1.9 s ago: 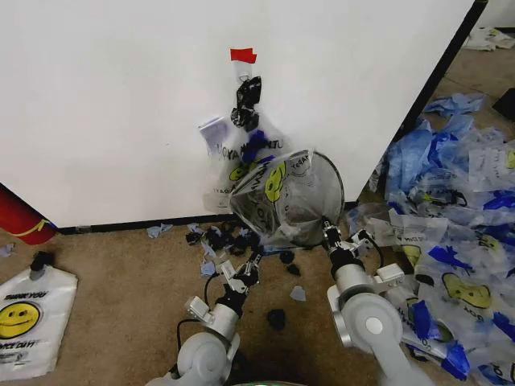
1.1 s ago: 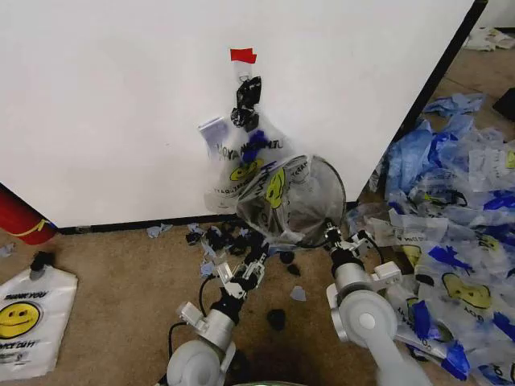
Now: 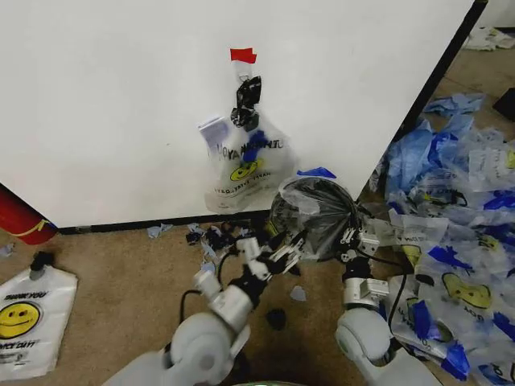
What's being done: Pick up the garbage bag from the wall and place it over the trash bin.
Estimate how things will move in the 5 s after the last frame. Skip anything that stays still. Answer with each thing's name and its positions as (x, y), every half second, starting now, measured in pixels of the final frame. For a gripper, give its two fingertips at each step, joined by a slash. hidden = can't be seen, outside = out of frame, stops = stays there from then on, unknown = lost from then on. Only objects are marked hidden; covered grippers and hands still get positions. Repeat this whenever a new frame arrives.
translucent smiley-face garbage bag: (314, 215) (313, 214) (310, 216) (305, 220) (302, 222) (299, 225) (296, 226) (293, 226) stops
round black mesh trash bin: (315, 217) (314, 216) (311, 217) (307, 220) (304, 222) (301, 224) (297, 225) (294, 225) stops
robot's left gripper: (284, 235)/(304, 233) (316, 221)/(320, 220) (322, 214)/(322, 214) (315, 210)/(316, 210) (324, 208)/(324, 208) (319, 207)/(319, 207) (312, 205)/(312, 205) (307, 203)/(307, 203) (310, 208)/(311, 208) (307, 202)/(307, 202) (302, 214)/(302, 214)
robot's right gripper: (354, 212)/(354, 212) (353, 211)/(353, 211) (348, 212)/(348, 212) (346, 214)/(346, 214) (342, 218)/(342, 218) (340, 220)/(340, 220) (336, 221)/(336, 221) (334, 221)/(334, 221) (336, 222)/(336, 222) (333, 227)/(333, 227) (332, 225)/(332, 225)

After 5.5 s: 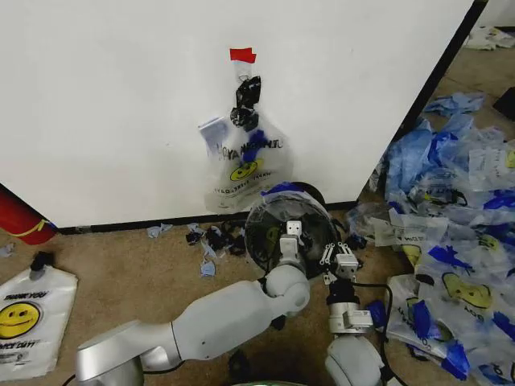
translucent smiley-face garbage bag: (291, 231) (289, 230) (289, 232) (291, 234) (294, 236) (304, 235) (307, 235) (305, 232) (284, 245) (270, 260) (263, 274)
round black mesh trash bin: (292, 230) (290, 229) (289, 232) (291, 234) (294, 235) (304, 232) (308, 232) (307, 228) (287, 238) (272, 253) (265, 268)
robot's left gripper: (301, 223)/(301, 223) (294, 206)/(294, 206) (304, 219)/(304, 219) (307, 221)/(308, 221) (304, 216)/(304, 216) (290, 210)/(291, 210) (263, 198)/(263, 198) (231, 182)/(231, 182) (202, 174)/(202, 174) (197, 180)/(198, 180) (198, 185)/(198, 185)
robot's right gripper: (332, 224)/(332, 224) (330, 225)/(329, 225) (330, 228)/(330, 228) (330, 229)/(329, 229) (331, 228)/(331, 228) (341, 226)/(341, 226) (346, 228)/(346, 228) (343, 224)/(343, 224) (320, 237)/(320, 236) (315, 256)/(315, 256) (302, 265)/(302, 265)

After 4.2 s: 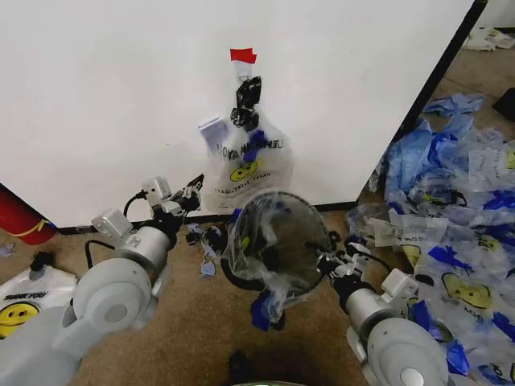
translucent smiley-face garbage bag: (274, 252) (268, 266) (261, 280) stops
round black mesh trash bin: (277, 244) (270, 259) (262, 274) stops
robot's left gripper: (201, 176)/(202, 176) (198, 182)/(198, 182) (199, 187)/(199, 187) (201, 189)/(201, 189) (201, 192)/(201, 191) (199, 185)/(199, 185) (185, 172)/(189, 171) (170, 176)/(193, 174) (165, 190)/(200, 185) (166, 201)/(200, 197) (165, 203)/(200, 199)
robot's right gripper: (317, 244)/(317, 244) (308, 262)/(308, 262) (302, 268)/(299, 267) (313, 273)/(295, 267) (321, 275)/(293, 265) (320, 259)/(293, 250) (370, 185)/(334, 188) (461, 192)/(410, 193) (466, 223)/(417, 223) (461, 214)/(413, 215) (449, 209)/(405, 211)

